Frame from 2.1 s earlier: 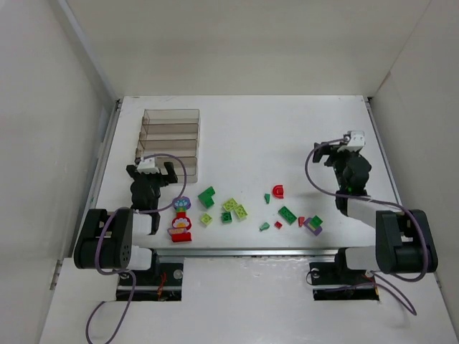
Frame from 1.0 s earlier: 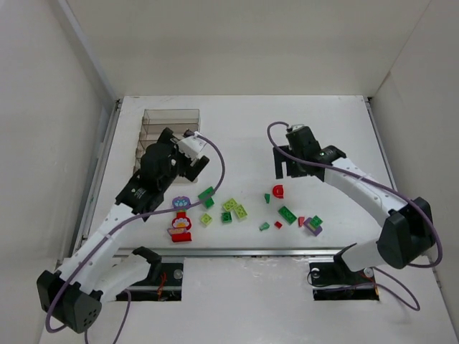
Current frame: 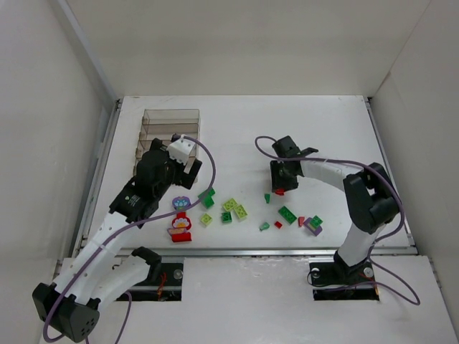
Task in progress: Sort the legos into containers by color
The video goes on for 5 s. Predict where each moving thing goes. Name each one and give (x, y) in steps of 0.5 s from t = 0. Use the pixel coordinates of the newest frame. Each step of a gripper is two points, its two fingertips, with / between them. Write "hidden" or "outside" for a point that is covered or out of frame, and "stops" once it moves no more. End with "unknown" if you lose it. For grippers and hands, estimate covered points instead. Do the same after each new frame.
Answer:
red arch lego: (279, 190) (255, 161) (222, 142) (220, 145) hidden hidden hidden (180, 169) hidden hidden hidden
robot's left gripper: (166, 153)/(193, 168) (191, 141)/(210, 166) (220, 129)/(233, 158) (225, 141)/(231, 155) (216, 143)/(223, 155) (182, 158)/(191, 165) (173, 161)/(186, 170) (168, 147)/(189, 160) (176, 142)/(199, 161) (177, 147)/(200, 165) (182, 150)/(203, 170)
robot's right gripper: (274, 190)/(283, 190) (249, 148)/(257, 147) (217, 151)/(222, 148) (216, 154)/(220, 151) (223, 145)/(237, 141) (244, 136)/(263, 137) (246, 140)/(265, 140) (258, 151)/(279, 150) (259, 197)/(272, 195) (266, 198)/(271, 197) (264, 195)/(267, 195)

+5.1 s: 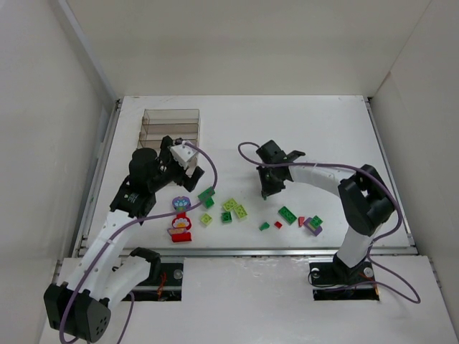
small green wedge lego: (265, 195) (229, 146) (208, 165) (191, 184) (190, 191) hidden hidden hidden hidden hidden hidden
robot's left gripper: (184, 150)/(204, 171) (209, 147)/(219, 176) (222, 145)/(229, 165) (219, 147)/(224, 159) (190, 154)/(201, 172) (192, 186)/(200, 197) (190, 189)/(195, 197) (189, 188)/(196, 198) (190, 193)/(192, 195) (196, 185)/(198, 188) (180, 147)/(184, 149)
robot's right gripper: (264, 195)/(266, 195) (229, 147)/(231, 147) (220, 156)/(220, 155) (222, 156)/(222, 156) (224, 157)/(233, 154) (236, 157)/(246, 155) (241, 157)/(250, 154) (243, 158)/(253, 155) (243, 158)/(253, 156) (243, 157)/(253, 155) (239, 141)/(249, 139)

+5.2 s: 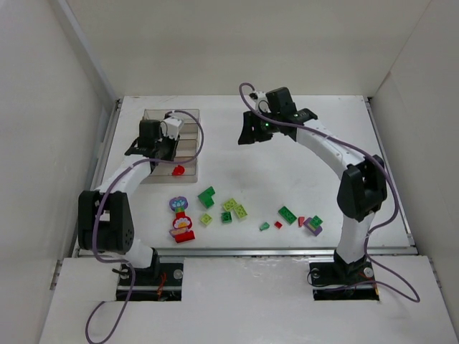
green square lego brick: (208, 202) (208, 202) (208, 202) (208, 202) (208, 202) (208, 202) (208, 202) hidden (222, 183) (233, 171) (240, 165)
green square lego brick: (204, 197) (204, 197) (204, 197) (204, 197) (204, 197) (204, 197) hidden hidden hidden (236, 158) (236, 159)
long flat green lego: (207, 193) (207, 193) (207, 193) (207, 193) (207, 193) (207, 193) (208, 194) hidden (223, 174) (233, 161) (239, 153)
robot's left gripper: (171, 152)/(175, 153) (171, 149)/(175, 151) (173, 150)/(176, 152) (175, 148)/(178, 150) (169, 140)/(183, 148) (212, 165)/(220, 188) (208, 189)/(214, 209) (203, 194)/(208, 207) (207, 191)/(212, 203) (230, 154)/(232, 170) (238, 154)/(238, 170)
robot's right gripper: (239, 142)/(248, 140) (241, 142)/(250, 140) (241, 141)/(250, 139) (240, 140)/(249, 139) (239, 141)/(251, 139) (249, 166)/(266, 163) (247, 178)/(264, 173) (247, 177)/(264, 172) (246, 176)/(263, 171) (247, 161)/(259, 150) (243, 154)/(248, 147)

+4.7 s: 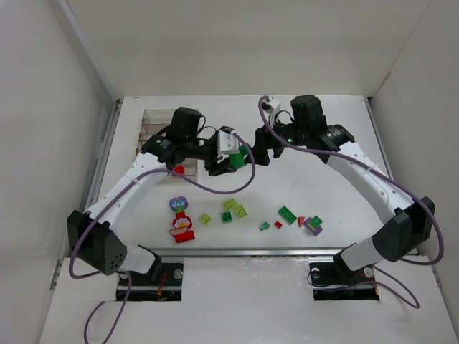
green square lego brick: (240, 163) (240, 166) (235, 160) (233, 155) hidden hidden hidden hidden hidden hidden hidden
green square lego brick: (236, 158) (237, 160) (232, 155) (233, 149) (239, 148) (241, 148) (241, 147) (244, 145) (244, 146) (243, 147) (240, 146)
long flat green lego: (239, 152) (240, 154) (235, 151) (236, 146) (242, 144) (244, 144) (244, 143) (247, 141) (247, 142) (246, 143) (243, 142)
robot's left gripper: (236, 152)/(236, 169) (237, 155)/(237, 171) (231, 144)/(236, 173) (230, 139)/(238, 157) (230, 143)/(235, 154) (208, 139)/(215, 148) (173, 133)/(181, 136) (172, 131)/(180, 134) (170, 143)/(178, 145) (166, 145)/(182, 151) (163, 125)/(182, 139)
robot's right gripper: (244, 160)/(254, 148) (244, 152)/(245, 150) (241, 147)/(243, 146) (239, 143)/(241, 142) (243, 142)/(246, 141) (248, 144)/(251, 144) (246, 139)/(248, 139) stops

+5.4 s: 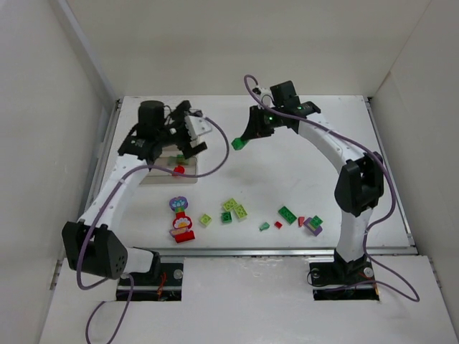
green square lego brick: (238, 145) (229, 145) (227, 146) (220, 144) (194, 149) (168, 155) (157, 159) hidden hidden hidden hidden
long flat green lego: (241, 141) (233, 141) (231, 143) (246, 147) (246, 147) (246, 148) (242, 141) (228, 124) hidden hidden hidden
robot's left gripper: (195, 117)/(206, 144) (223, 139)/(228, 155) (225, 143)/(227, 151) (220, 139)/(223, 147) (169, 134)/(175, 138) (159, 143)/(170, 151) (158, 126)/(174, 146) (209, 119)/(218, 147) (219, 126)/(225, 139) (213, 128)/(217, 135) (169, 140)/(174, 146)
robot's right gripper: (242, 139)/(244, 138) (228, 139)/(230, 139) (229, 139)/(232, 139) (247, 146)/(250, 146) (248, 151)/(251, 151) (245, 144)/(248, 144) (242, 143)/(245, 142) (228, 123)/(231, 122) (217, 129)/(220, 128) (215, 126)/(232, 123) (231, 125)/(249, 127)

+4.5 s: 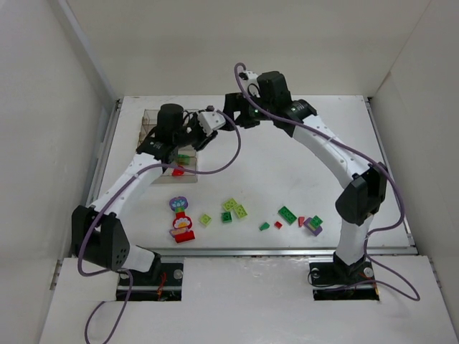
lime green lego brick: (240, 211) (240, 211) (240, 211) (240, 211) (240, 211) (240, 211) (240, 211) hidden (219, 144) hidden hidden
robot's left gripper: (210, 128)/(215, 135) (169, 141)/(174, 146) (165, 134)/(177, 152) (158, 117)/(176, 138) (155, 137)/(178, 154) (142, 151)/(169, 164) (144, 154)/(170, 166) (157, 154)/(180, 169) (185, 126)/(201, 149) (206, 116)/(216, 140) (210, 124)/(215, 138)
robot's right gripper: (216, 126)/(234, 122) (231, 126)/(249, 127) (231, 127)/(249, 128) (237, 133)/(256, 131) (240, 203)/(258, 191) (236, 213)/(250, 203) (240, 210)/(246, 206) (239, 204)/(245, 199) (219, 134)/(225, 131) (209, 138)/(214, 135) (209, 136)/(214, 133)

